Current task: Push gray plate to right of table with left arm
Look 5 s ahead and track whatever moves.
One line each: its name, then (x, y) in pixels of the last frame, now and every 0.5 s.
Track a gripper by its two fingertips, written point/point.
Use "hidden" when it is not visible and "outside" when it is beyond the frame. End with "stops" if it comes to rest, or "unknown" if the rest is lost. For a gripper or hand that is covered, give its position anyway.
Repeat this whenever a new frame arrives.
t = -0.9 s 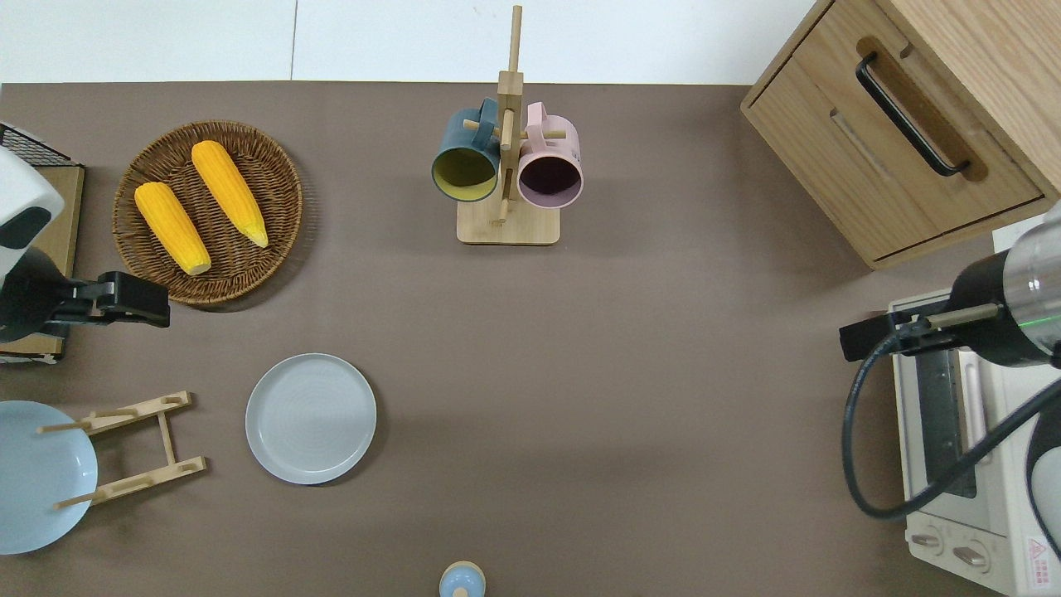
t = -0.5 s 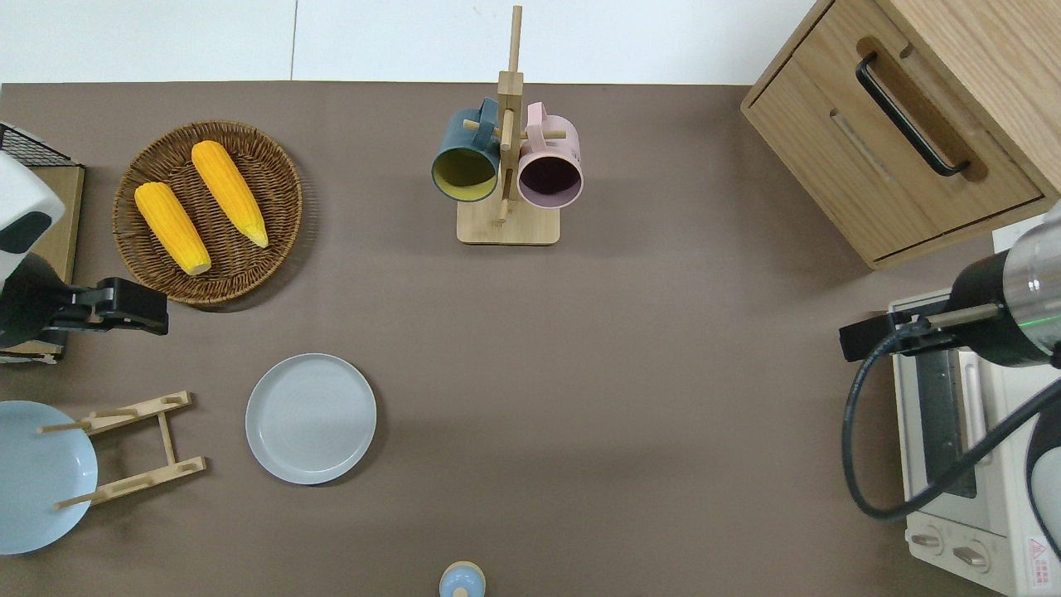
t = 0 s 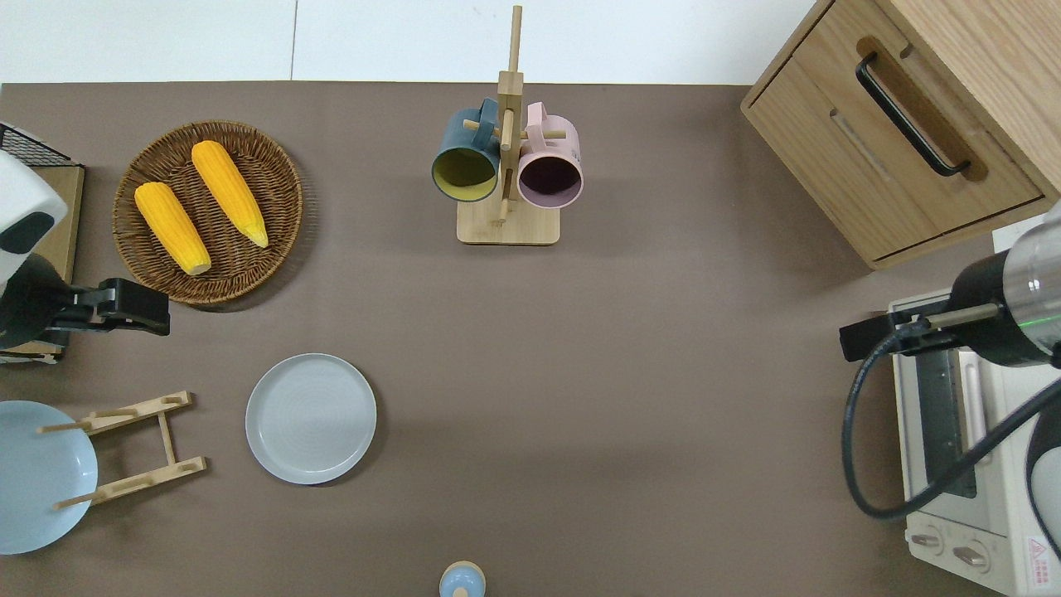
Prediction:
gray plate: (310, 418) (310, 418) (310, 418) (310, 418) (310, 418) (310, 418) (310, 418) (310, 418) (310, 418) (319, 416) (363, 405)
left gripper: (167, 325)/(167, 305) (164, 330)/(164, 310) (193, 363)/(193, 345) (221, 391)/(221, 374) (250, 411)/(250, 395) (269, 426)/(268, 411) (273, 434)/(271, 417) (272, 433)/(271, 418) (270, 432)/(270, 418) (279, 429)/(278, 416) (329, 417)/(327, 404)

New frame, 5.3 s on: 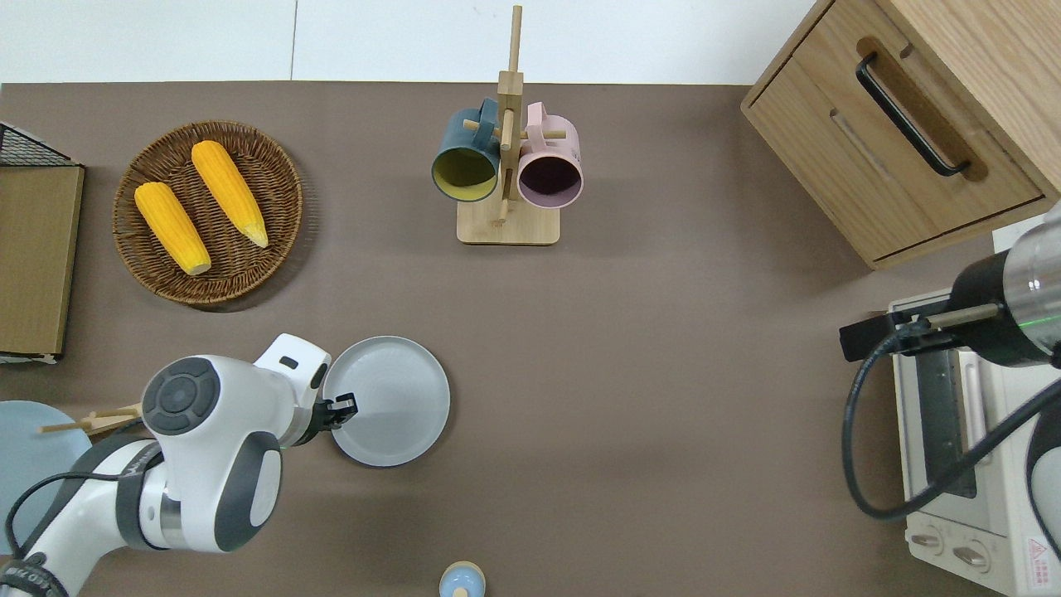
gray plate: (386, 400) (450, 392) (486, 397) (519, 404) (551, 412) (572, 418) stops
left gripper: (356, 411)/(353, 398) (430, 402)/(425, 389) (470, 409)/(465, 396) (508, 418)/(502, 404) (543, 427)/(537, 413) (569, 434)/(562, 421) (575, 438)/(569, 424) (513, 426)/(508, 410) (380, 407)/(379, 388) (261, 400)/(261, 383) (143, 393)/(143, 378)

